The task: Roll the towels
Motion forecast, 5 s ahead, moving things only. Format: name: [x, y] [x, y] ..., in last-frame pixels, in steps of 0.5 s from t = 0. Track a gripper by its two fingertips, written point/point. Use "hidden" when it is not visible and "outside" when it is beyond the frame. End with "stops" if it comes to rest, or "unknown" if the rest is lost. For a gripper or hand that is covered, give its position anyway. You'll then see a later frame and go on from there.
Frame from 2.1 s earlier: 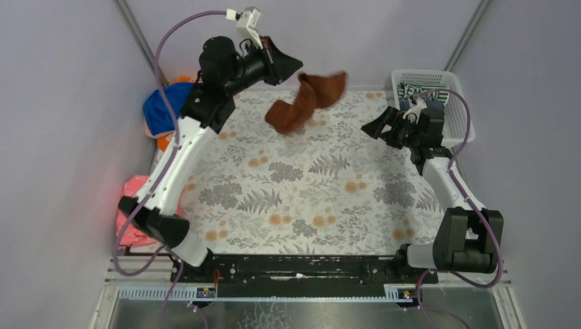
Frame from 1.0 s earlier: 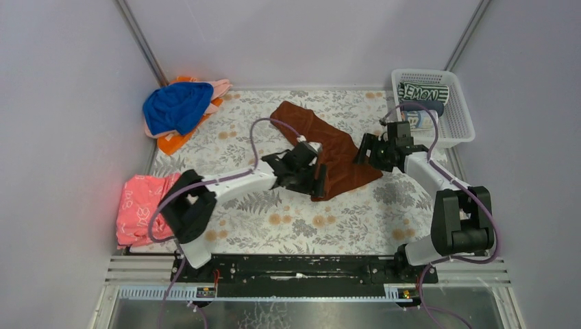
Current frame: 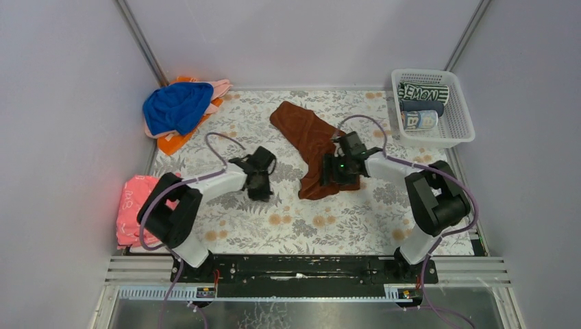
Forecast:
brown towel: [317, 151] [304, 156] [299, 160] [299, 160] [298, 162] [303, 169] [315, 180] [316, 187] [310, 184] [305, 178] [299, 172]
robot's left gripper: [264, 199]/[266, 199] [239, 188]/[249, 183] [291, 184]/[309, 184] [295, 199]/[312, 202] [285, 206]/[300, 209] [277, 214]/[292, 217] [275, 214]/[288, 212] [268, 213]/[280, 209] [233, 217]/[251, 209] [243, 198]/[261, 189] [239, 172]/[255, 163]
robot's right gripper: [320, 185]/[336, 184] [270, 196]/[286, 190] [324, 151]/[340, 151] [320, 135]/[332, 137] [321, 135]/[326, 136] [320, 138]/[321, 139] [356, 179]/[356, 179] [368, 198]/[373, 201] [356, 176]/[363, 178] [350, 176]/[358, 178] [347, 162]/[358, 166]

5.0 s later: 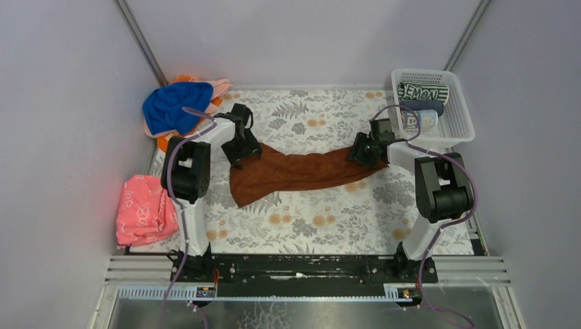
brown towel: [299, 172] [300, 160] [300, 160] [300, 160] [300, 162] [299, 163] [299, 164] [299, 164] [299, 164] [301, 160] [311, 149]
robot's left gripper: [239, 168]/[255, 158] [229, 166]/[247, 156] [231, 194]/[243, 186] [239, 190]/[245, 186] [236, 192]/[237, 192] [230, 194]/[231, 194] [230, 194]/[231, 194] [228, 193]/[229, 192] [229, 193]/[230, 193] [229, 190]/[230, 190] [213, 140]/[214, 139]
robot's right gripper: [348, 160]/[359, 164] [355, 147]/[368, 152] [358, 162]/[374, 168] [359, 164]/[375, 169] [366, 164]/[384, 170] [374, 165]/[391, 174] [379, 162]/[388, 169] [384, 161]/[388, 166] [379, 164]/[385, 171] [384, 166]/[385, 166] [406, 129]/[406, 129]

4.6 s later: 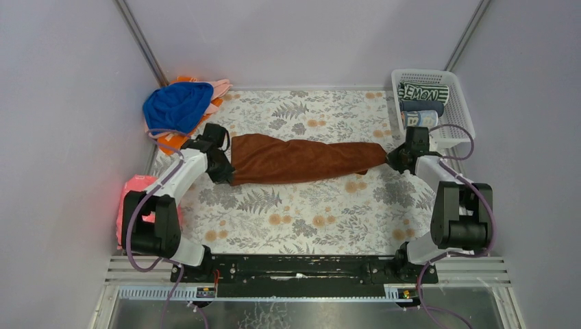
brown towel: [301, 159] [315, 145] [313, 162] [312, 180] [308, 171] [303, 154] [290, 173] [303, 183] [314, 169] stops
robot's left gripper: [228, 181]/[229, 181] [208, 134]/[208, 134] [192, 150]/[194, 149] [223, 162]/[224, 161] [233, 136]/[234, 135] [215, 132]/[216, 131] [186, 145]/[187, 144] [223, 154]/[224, 154] [234, 138]/[235, 137] [232, 146]/[233, 145] [231, 159]/[232, 158]
robot's right gripper: [387, 160]/[387, 160] [413, 124]/[413, 124] [425, 135]/[425, 135] [392, 150]/[392, 150] [383, 128]/[383, 128] [391, 120]/[391, 120] [396, 142]/[396, 142] [386, 145]/[386, 145] [384, 127]/[384, 127] [385, 133]/[385, 133] [392, 144]/[392, 144]

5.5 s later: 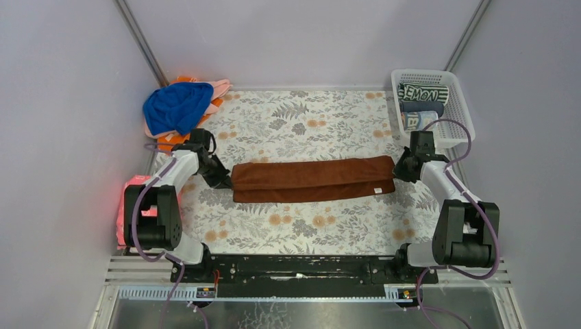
robot's left gripper: [231, 186]/[232, 185] [232, 203]/[233, 201] [231, 197]/[233, 195] [229, 203]/[234, 199] [216, 185]/[227, 177] [235, 173]/[239, 171] [232, 174]/[235, 172] [228, 172]/[235, 168] [225, 195]/[234, 190] [230, 200]/[235, 197] [230, 201]/[232, 200]
robot's right gripper: [396, 175]/[396, 175] [394, 190]/[394, 190] [397, 186]/[397, 186] [395, 191]/[398, 193] [395, 170]/[409, 179] [381, 161]/[390, 167] [384, 162]/[390, 166] [384, 161]/[393, 167] [379, 168]/[387, 174] [376, 179]/[385, 186] [380, 182]/[389, 189]

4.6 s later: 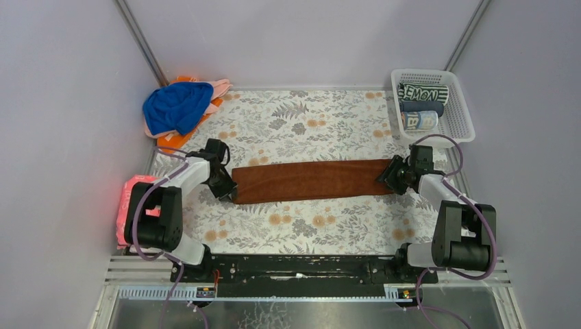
robot's left gripper: [231, 200]/[235, 198] [229, 201]/[231, 200] [225, 201]/[232, 198] [226, 170]/[239, 164] [239, 167]/[251, 163] [238, 171]/[251, 168] stops
robot's right gripper: [376, 180]/[385, 186] [382, 182]/[391, 188] [387, 183]/[397, 190] [346, 170]/[360, 168] [308, 190]/[314, 180] [297, 199]/[298, 192] [297, 199]/[297, 195] [297, 196]/[297, 196] [297, 196]/[297, 196] [297, 198]/[297, 198] [298, 202]/[299, 195]

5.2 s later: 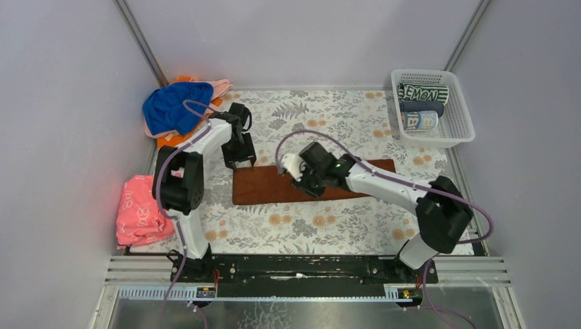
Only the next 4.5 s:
brown towel: [314, 181] [314, 182] [308, 183] [300, 185] [300, 185] [300, 185] [300, 185] [300, 185] [300, 185] [316, 183]
robot's left gripper: [236, 169]/[250, 165] [246, 200]/[261, 197] [232, 210]/[246, 204] [225, 191]/[241, 184] [273, 182]/[289, 180] [271, 187]/[287, 185] [269, 177]/[292, 173] [222, 162]/[247, 152] [203, 168]/[228, 158] [199, 168]/[225, 158]
robot's right gripper: [307, 194]/[309, 187] [333, 191]/[340, 186] [337, 189]/[348, 186] [349, 171]/[361, 172] [353, 171]/[364, 173] [357, 163]/[369, 169] [372, 171]/[385, 175] [376, 182]/[385, 185] [377, 184]/[379, 185] [399, 181]/[399, 181]

